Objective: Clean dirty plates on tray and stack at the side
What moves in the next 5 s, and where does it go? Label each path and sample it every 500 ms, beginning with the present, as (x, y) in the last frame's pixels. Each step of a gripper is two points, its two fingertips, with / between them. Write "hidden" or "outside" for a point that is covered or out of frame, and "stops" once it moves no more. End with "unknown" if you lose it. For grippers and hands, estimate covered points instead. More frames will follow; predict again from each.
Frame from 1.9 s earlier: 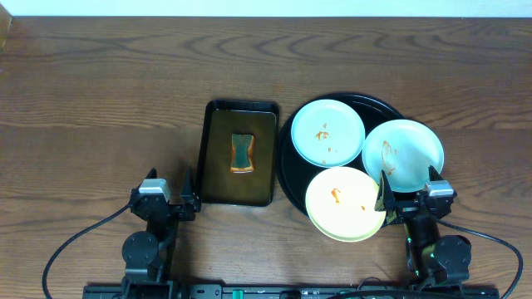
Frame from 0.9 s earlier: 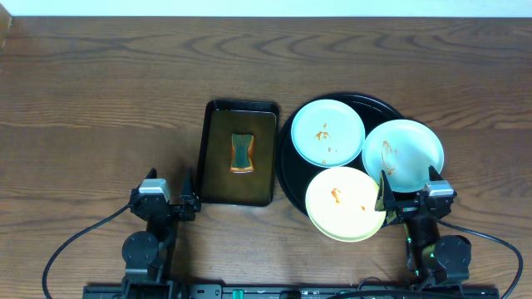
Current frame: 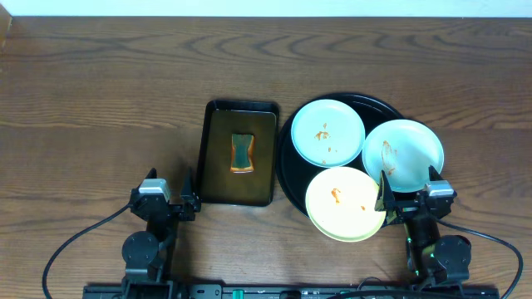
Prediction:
robot's left gripper: (161, 167)/(195, 170) (161, 167)/(195, 170) (162, 167)/(195, 170) (168, 180)/(199, 180) (165, 168)/(197, 167) (170, 166)/(202, 163) (170, 163)/(202, 160) (185, 132)/(214, 132) (232, 144)/(254, 148) (245, 153)/(257, 156) (247, 151)/(248, 151)
robot's right gripper: (383, 172)/(428, 168) (384, 172)/(428, 168) (384, 172)/(428, 168) (381, 180)/(424, 177) (382, 181)/(425, 181) (378, 177)/(420, 176) (374, 177)/(416, 176) (373, 175)/(415, 173) (373, 175)/(414, 174) (372, 177)/(413, 176) (377, 186)/(410, 187)

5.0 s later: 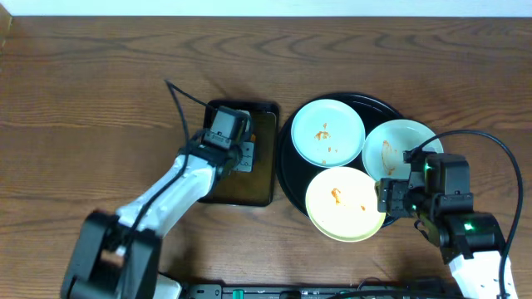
green and orange sponge: (243, 153) (242, 157) (242, 147) (241, 137) (241, 138) (242, 133) (243, 120) (245, 106) (245, 100) (244, 127) (242, 155)
yellow plate: (345, 203) (345, 203) (341, 203) (335, 199) stops
light blue plate: (403, 155) (403, 155) (404, 156) (407, 162) stops
light blue plate: (327, 133) (327, 133) (329, 132) (337, 129) stops
robot's left gripper: (247, 151)/(248, 151) (244, 158)/(246, 158) (246, 157)/(247, 157) (244, 139)/(246, 139) (243, 141)/(245, 141) (246, 132)/(247, 133) (248, 103)/(250, 104) (248, 103)/(250, 104) (248, 103)/(250, 104) (246, 130)/(248, 130) (245, 157)/(247, 157)
robot's right gripper: (377, 186)/(410, 187) (379, 204)/(400, 208) (377, 212)/(383, 213) (372, 205)/(372, 205) (371, 202)/(371, 202) stops

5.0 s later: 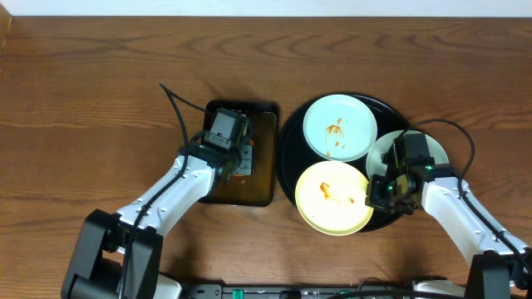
green and orange sponge: (242, 155) (250, 154) (332, 170) (354, 186) (356, 203) (330, 184) (309, 157) (273, 147) (253, 147) stops
robot's left gripper: (245, 157)/(247, 157) (254, 155)/(255, 156) (332, 172)/(333, 173) (359, 191)/(360, 191) (361, 207)/(362, 207) (334, 183)/(335, 183) (314, 174)/(315, 174) (271, 151)/(272, 151) (256, 150)/(258, 150) stops
robot's right gripper: (371, 200)/(371, 200) (371, 200)/(371, 200) (371, 200)/(371, 200) (371, 200)/(371, 200) (371, 200)/(371, 200) (370, 201)/(370, 201) (370, 201)/(370, 201) (369, 201)/(373, 202) (366, 201)/(366, 201) (364, 191)/(364, 191) (371, 175)/(371, 175)

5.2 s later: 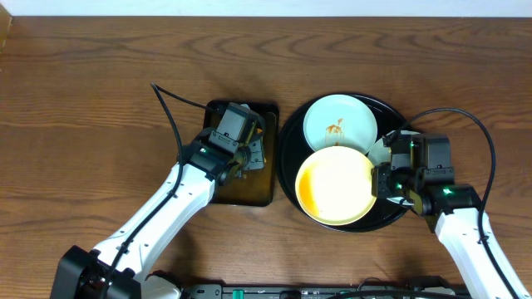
yellow plate: (337, 185) (347, 172) (356, 159) (354, 154) (358, 147) (402, 124) (463, 138) (491, 174) (495, 177) stops
robot's right gripper: (373, 171)/(373, 171) (385, 158)/(385, 158) (393, 143)/(393, 143) (381, 142)/(381, 142) (385, 137)/(385, 137) (435, 119)/(435, 119) (517, 145)/(517, 145) (526, 174)/(526, 174) (450, 175)/(464, 189) (438, 185)/(449, 194) (432, 190)/(432, 190)

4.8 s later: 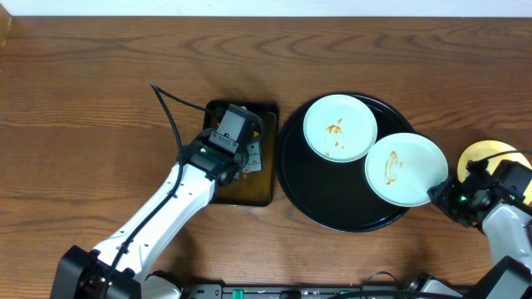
green and orange sponge: (250, 149) (250, 149) (250, 149) (290, 155) (337, 182) (342, 190) (325, 179) (311, 165) (269, 151) (239, 146) (239, 148)
light blue plate: (407, 169) (398, 172) (368, 177) (347, 189) (344, 191) (344, 192) (345, 189) (345, 188) (341, 171) (368, 169) (370, 169)
robot's left gripper: (252, 153)/(254, 153) (252, 153)/(254, 153) (253, 153)/(254, 153) (294, 155)/(295, 155) (343, 193)/(345, 194) (345, 207)/(346, 207) (319, 184)/(320, 184) (321, 177)/(323, 177) (271, 155)/(272, 155) (244, 143)/(245, 143) (243, 145)/(245, 144)
robot's right gripper: (430, 191)/(436, 196) (431, 190)/(431, 190) (406, 188)/(406, 188) (384, 196)/(384, 196) (381, 201)/(381, 201) (381, 202)/(381, 202) (380, 202)/(380, 202) (381, 201)/(381, 201) (377, 174)/(377, 174) (413, 146)/(413, 146) (395, 148)/(406, 148)

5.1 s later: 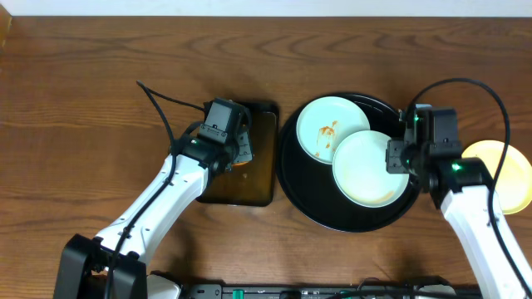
light blue plate: (371, 169) (371, 169) (375, 167) (353, 152) (344, 150) (357, 142) (388, 132) (422, 134) (460, 149) (489, 164) (492, 170)
robot's right gripper: (392, 147)/(407, 147) (399, 142)/(419, 143) (391, 155)/(404, 156) (384, 153)/(384, 153) (379, 145)/(379, 145) (390, 130)/(390, 130) (432, 122)/(432, 122) (459, 128)/(459, 128) (501, 162)/(501, 162) (529, 184)/outside (457, 138)/(469, 147)

